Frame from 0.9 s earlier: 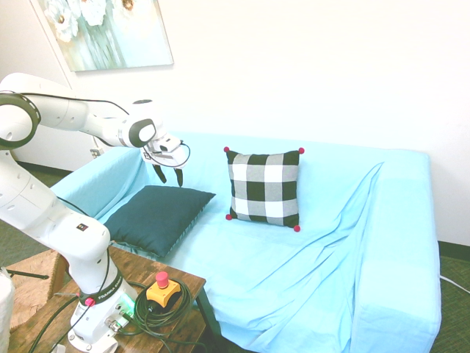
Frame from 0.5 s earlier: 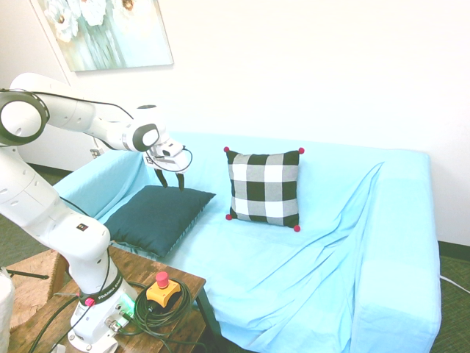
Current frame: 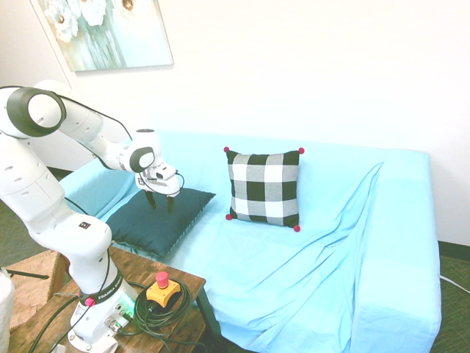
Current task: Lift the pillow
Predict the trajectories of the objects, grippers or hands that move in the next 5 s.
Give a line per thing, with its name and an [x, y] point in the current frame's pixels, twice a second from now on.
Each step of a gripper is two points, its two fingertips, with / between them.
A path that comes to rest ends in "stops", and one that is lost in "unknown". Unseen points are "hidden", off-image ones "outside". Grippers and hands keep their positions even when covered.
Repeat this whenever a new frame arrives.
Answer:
teal striped pillow: [156, 218] [156, 218] [156, 218] [156, 218] [156, 218] [159, 216] [162, 209] [166, 196] [172, 180] [178, 175] [182, 171]
gripper: [171, 212]/[156, 208] [153, 228]/[139, 224] [147, 243]/[134, 238] [144, 257]/[131, 252] [147, 259]/[134, 253] [154, 248]/[142, 242] [166, 231]/[154, 225] [176, 207]/[164, 201] [180, 182]/[167, 177] [190, 164]/[178, 160] [198, 158]/[186, 154]

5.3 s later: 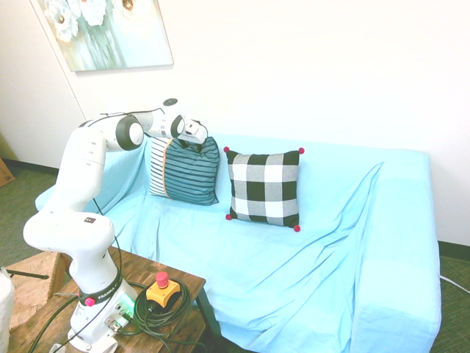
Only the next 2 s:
gripper: [201, 152]/[189, 149] [204, 145]/[192, 142] [203, 143]/[190, 140] [202, 145]/[190, 143] [195, 157]/[182, 155]

